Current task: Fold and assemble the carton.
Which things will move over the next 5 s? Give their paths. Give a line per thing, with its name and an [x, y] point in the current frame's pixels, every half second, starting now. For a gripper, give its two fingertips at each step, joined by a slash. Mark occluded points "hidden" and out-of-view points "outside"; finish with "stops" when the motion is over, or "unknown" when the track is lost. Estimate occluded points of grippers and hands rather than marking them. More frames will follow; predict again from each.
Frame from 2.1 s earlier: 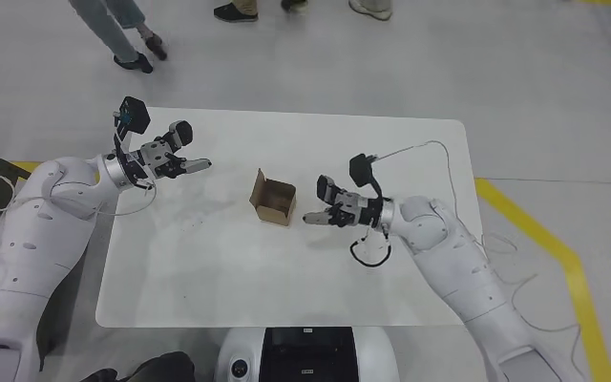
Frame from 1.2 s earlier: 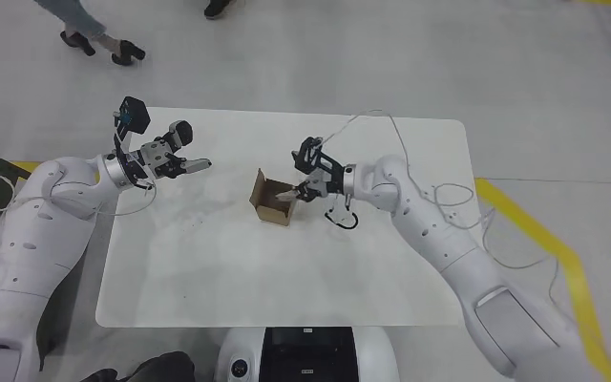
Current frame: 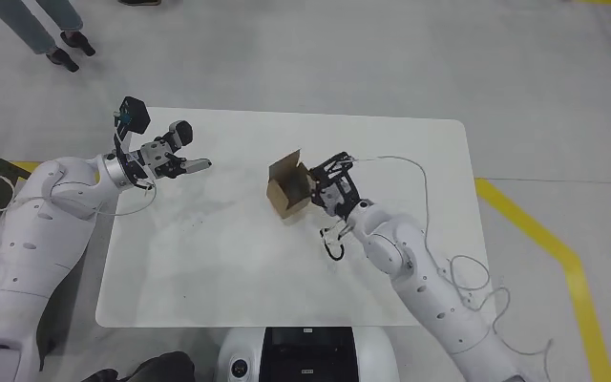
brown cardboard carton: [289, 185] [297, 193] [298, 196] [298, 196] [292, 199] [279, 207] [288, 198] [283, 202] [279, 206] [280, 203] [286, 191]
robot's left gripper: [190, 128]/[210, 167] [190, 128]/[210, 167] [190, 128]/[210, 167] [187, 128]/[209, 164] [170, 129]/[195, 159] [183, 136]/[207, 169] [188, 136]/[211, 169] [185, 136]/[208, 169] [187, 135]/[210, 169] [189, 136]/[211, 170] [194, 135]/[215, 171]
robot's right gripper: [305, 176]/[306, 176] [306, 187]/[320, 181] [297, 210]/[331, 182] [301, 217]/[322, 189] [292, 241]/[308, 210] [258, 279]/[269, 240] [265, 261]/[279, 220] [292, 248]/[309, 201] [284, 225]/[308, 183] [283, 203]/[296, 187] [298, 178]/[299, 178]

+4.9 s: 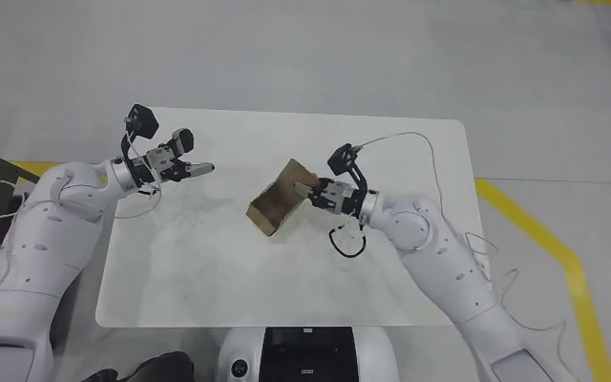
brown cardboard carton: [281, 199] [309, 159] [308, 158] [316, 151] [320, 157] [313, 162] [307, 167] [307, 167] [306, 168] [299, 167] [296, 170]
robot's left gripper: [192, 136]/[213, 170] [215, 132]/[233, 177] [224, 129]/[242, 179] [237, 133]/[253, 187] [263, 151]/[271, 210] [269, 145]/[273, 205] [272, 142]/[275, 203] [278, 146]/[281, 198] [279, 152]/[282, 190] [271, 152]/[274, 189] [270, 148]/[273, 185]
robot's right gripper: [293, 185]/[293, 185] [331, 151]/[331, 151] [332, 150]/[332, 149] [341, 147]/[341, 147] [344, 156]/[344, 156] [336, 165]/[336, 165] [332, 166]/[332, 166] [328, 168]/[328, 168] [328, 166]/[328, 167] [342, 161]/[335, 172] [345, 179]/[319, 187]

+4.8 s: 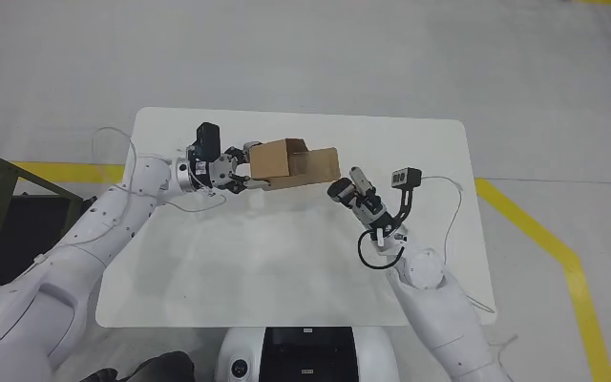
brown cardboard carton: [292, 165] [302, 177] [303, 184] [304, 191] [304, 195] [304, 195] [299, 185] [296, 178] [296, 183] [292, 193] [289, 196]
robot's left gripper: [265, 149]/[270, 185] [278, 159]/[279, 196] [284, 171]/[283, 208] [277, 167]/[277, 204] [281, 175]/[279, 212] [283, 174]/[281, 212] [276, 166]/[276, 204] [271, 156]/[272, 196] [273, 164]/[272, 204] [278, 173]/[275, 212] [281, 178]/[277, 217]
robot's right gripper: [355, 170]/[332, 179] [335, 175]/[309, 182] [321, 175]/[297, 186] [365, 155]/[328, 167] [336, 156]/[313, 169] [325, 169]/[299, 181] [381, 153]/[341, 168] [376, 165]/[352, 189] [339, 187]/[330, 200] [332, 190]/[321, 202] [315, 194]/[309, 203]

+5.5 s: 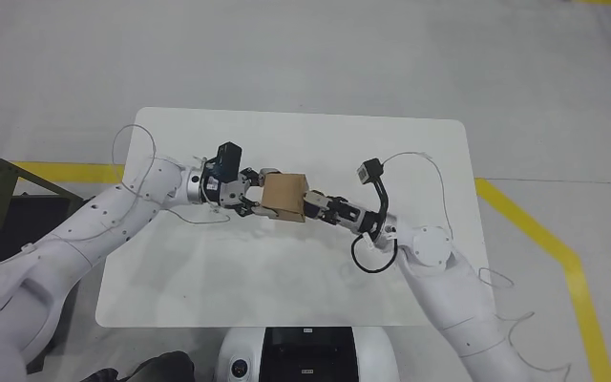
robot's right gripper: [305, 194]/[303, 200] [306, 194]/[309, 198] [305, 195]/[310, 199] [300, 196]/[307, 199] [305, 191]/[310, 195] [306, 185]/[312, 189] [300, 182]/[309, 186] [305, 179]/[312, 183] [309, 189]/[313, 191] [306, 189]/[309, 190] [301, 188]/[303, 189]

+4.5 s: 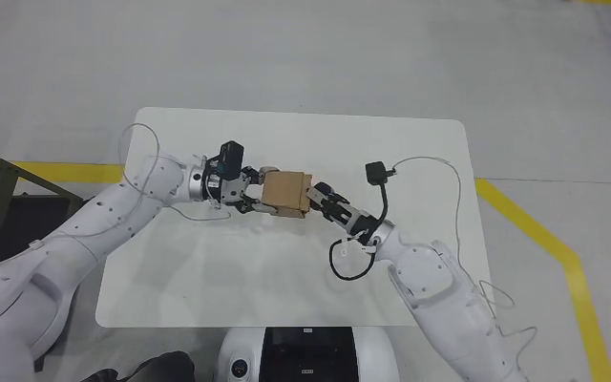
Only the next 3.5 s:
robot's left gripper: [280, 175]/[277, 212] [281, 175]/[278, 212] [279, 170]/[277, 207] [272, 174]/[271, 208] [276, 172]/[277, 205] [263, 147]/[268, 197] [243, 117]/[253, 171] [209, 105]/[225, 161]
robot's right gripper: [306, 189]/[309, 190] [301, 188]/[303, 189] [299, 183]/[308, 185] [338, 178]/[341, 175] [353, 184]/[348, 176] [349, 186]/[343, 178] [373, 179]/[368, 163] [398, 151]/[414, 139]

